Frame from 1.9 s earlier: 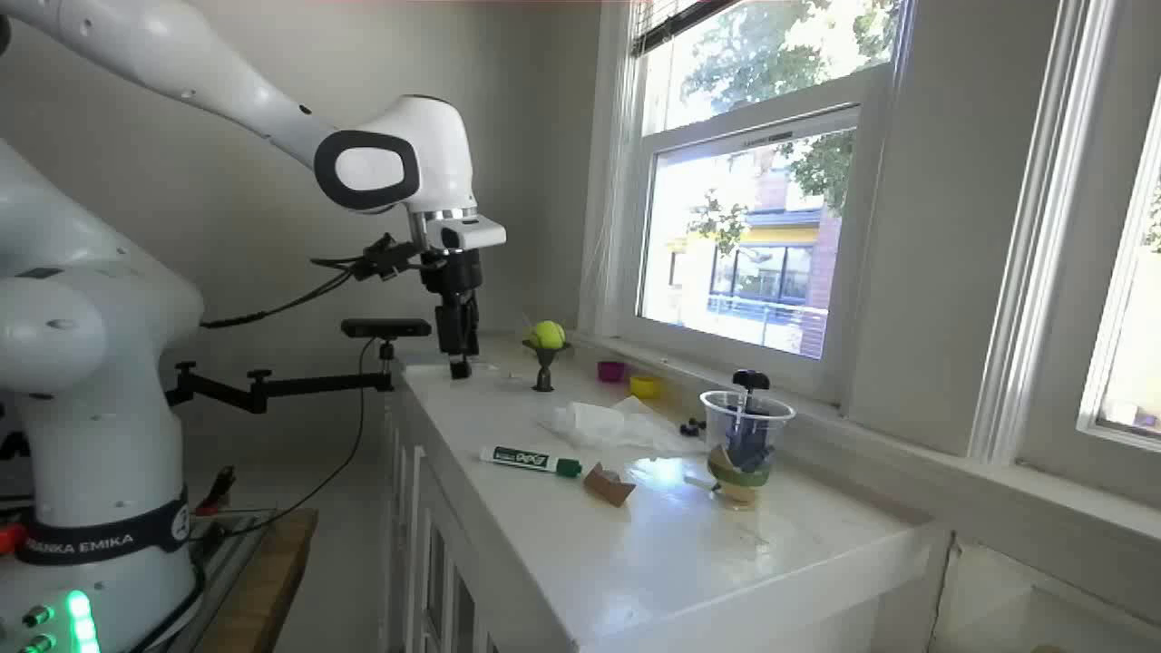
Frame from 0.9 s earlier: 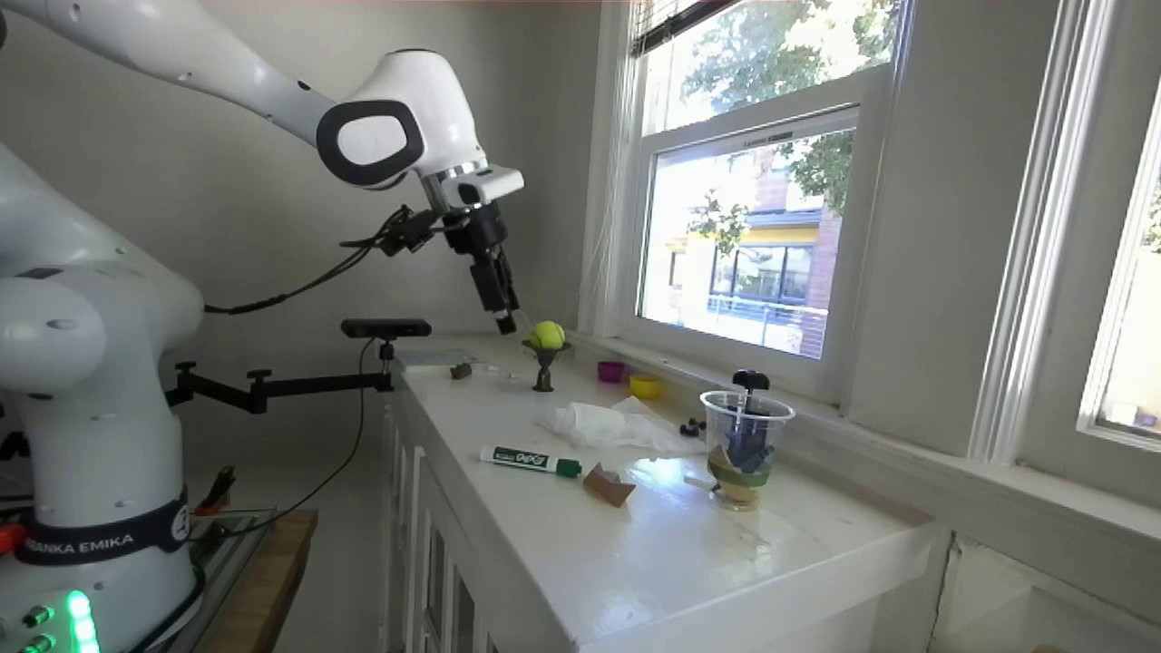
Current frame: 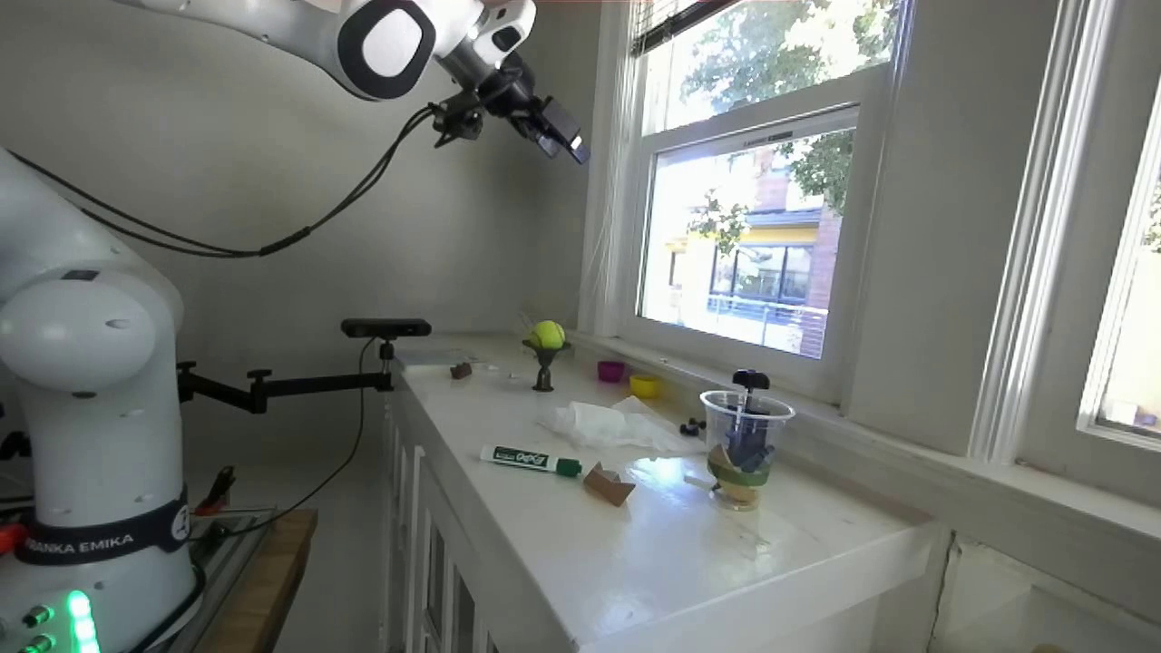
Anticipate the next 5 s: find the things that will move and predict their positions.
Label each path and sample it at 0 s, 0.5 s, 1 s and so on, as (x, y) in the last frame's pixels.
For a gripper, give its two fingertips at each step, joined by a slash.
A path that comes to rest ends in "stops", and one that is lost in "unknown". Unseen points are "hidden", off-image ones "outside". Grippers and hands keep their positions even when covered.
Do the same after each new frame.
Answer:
gripper: (583, 159)/(556, 154) (596, 96)/(562, 96) (604, 68)/(567, 69) (608, 78)/(571, 80) (616, 81)/(573, 89) (607, 81)/(563, 88) (616, 82)/(573, 88) (622, 92)/(581, 95) (627, 91)/(586, 93) stops

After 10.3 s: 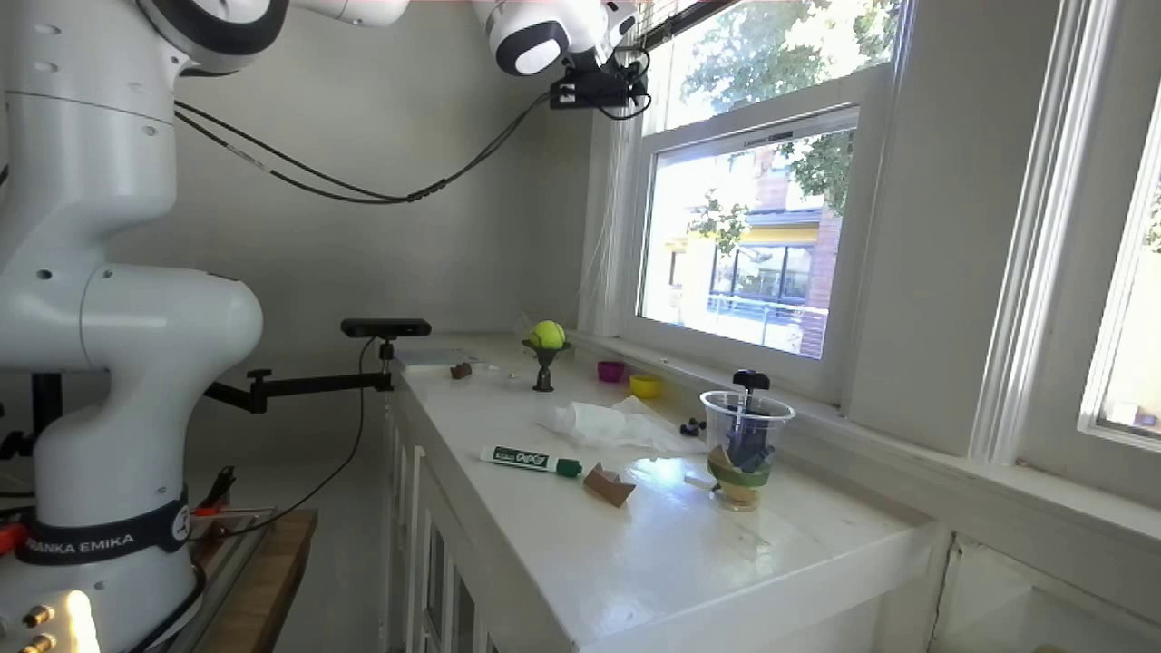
gripper: (635, 102)/(594, 104) (642, 99)/(601, 102) (644, 102)/(602, 103) (643, 106)/(602, 107) (642, 110)/(601, 111) (638, 115)/(607, 117) (632, 117)/(623, 117) (630, 117)/(629, 117) (639, 116)/(638, 116) (651, 105)/(650, 105) (662, 85)/(662, 85)

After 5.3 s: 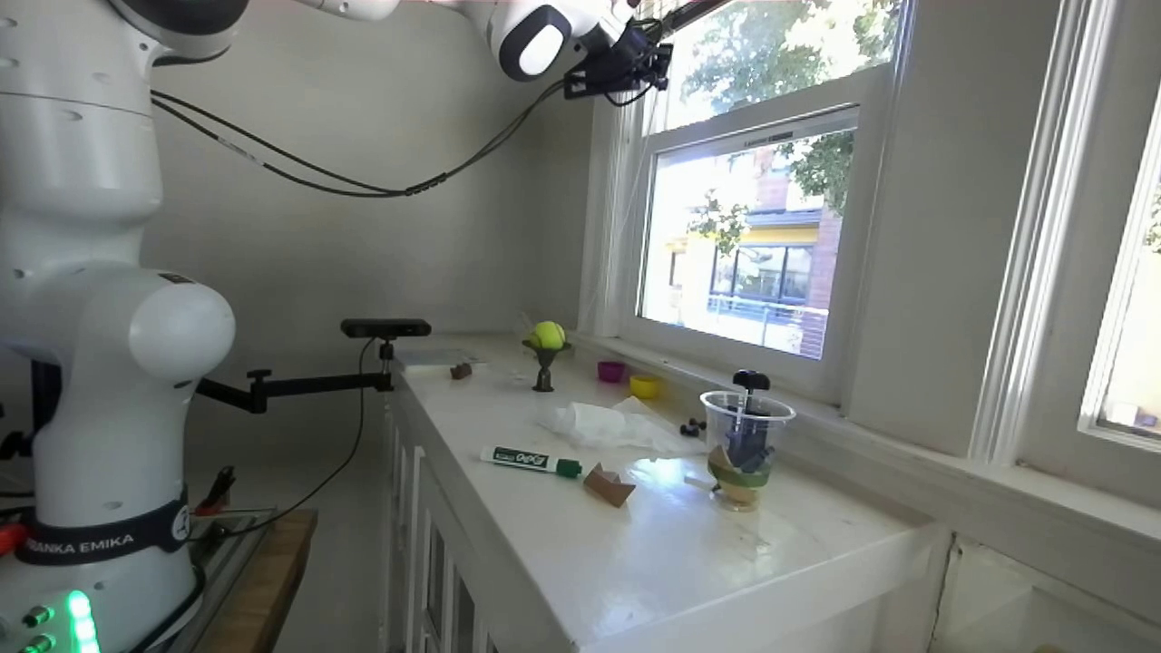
window blinds: (666, 16) (663, 14) (673, 17) (700, 26) (727, 36) stops
white blind pull cord: (646, 142) (641, 142) (634, 136) (623, 122) (611, 109) (614, 109) (617, 110) (620, 121) (620, 129) stops
gripper: (663, 85)/(662, 85) (657, 88)/(656, 88) (651, 81)/(650, 81) (640, 40)/(639, 40) (619, 9)/(618, 10) (616, 9)/(603, 16) (621, 33)/(585, 44) (626, 94)/(585, 98) (610, 153)/(572, 148) (613, 180)/(576, 172) (617, 202)/(581, 193)

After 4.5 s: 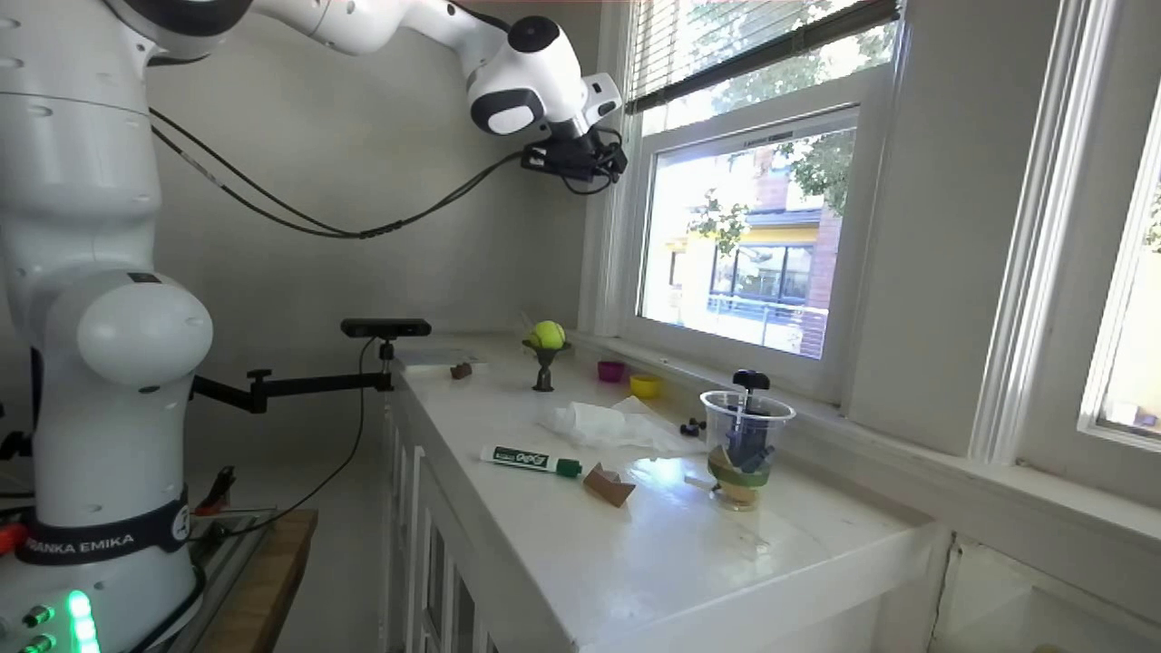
window blinds: (729, 40) (729, 40) (729, 40) (729, 40) (729, 40) (729, 40) (729, 40) (729, 40) (731, 41) (740, 47) (745, 68)
white blind pull cord: (620, 136) (620, 136) (621, 137) (624, 142) (625, 142) (630, 148) (640, 161) (650, 174) (652, 173) (645, 166) (632, 151)
gripper: (613, 179)/(576, 171) (617, 200)/(581, 192) (632, 214)/(596, 206) (644, 210)/(613, 205) (635, 203)/(624, 201) (627, 200)/(626, 200) (638, 190)/(638, 189) (655, 179)/(654, 179) (661, 174)/(660, 173) (652, 154)/(651, 154) (631, 82)/(630, 82)

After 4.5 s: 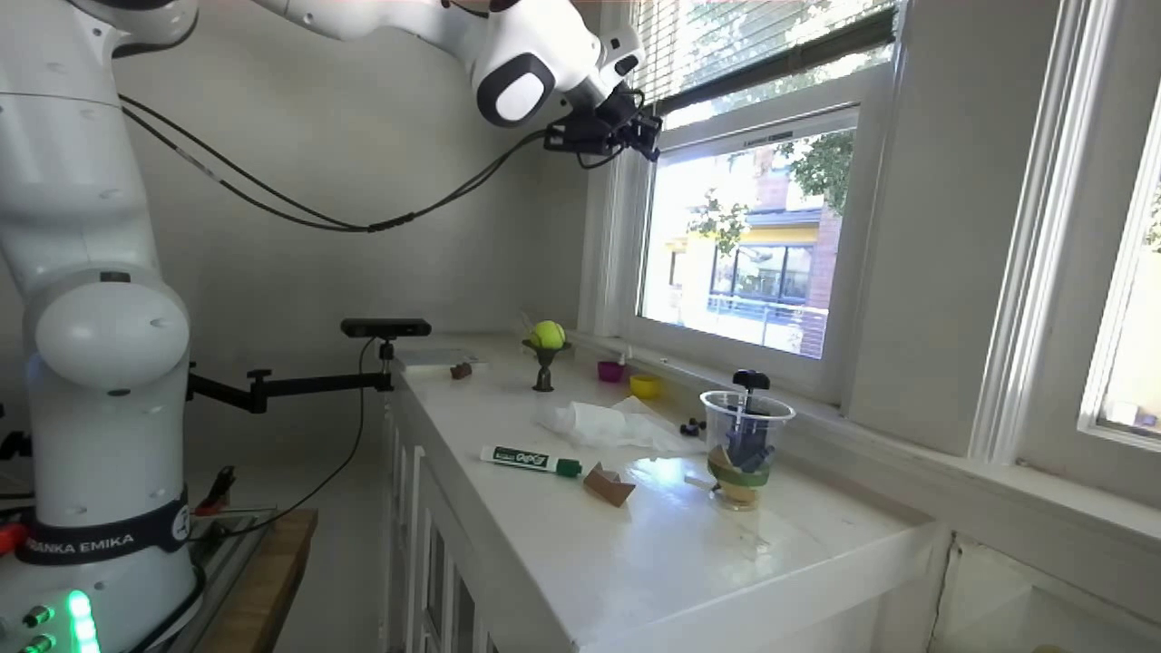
window blinds: (740, 45) (744, 66) (748, 88) (751, 102) stops
white blind pull cord: (646, 167) (633, 152) (620, 137) (614, 128) (623, 131) (633, 134) stops
gripper: (653, 158)/(652, 157) (633, 86)/(632, 86) (613, 47)/(613, 48) (622, 46)/(608, 53) (634, 70)/(598, 80) (636, 116)/(595, 119) (630, 162)/(591, 158) (621, 197)/(584, 188) (630, 214)/(594, 204) (633, 226)/(598, 216) (631, 230)/(610, 224)

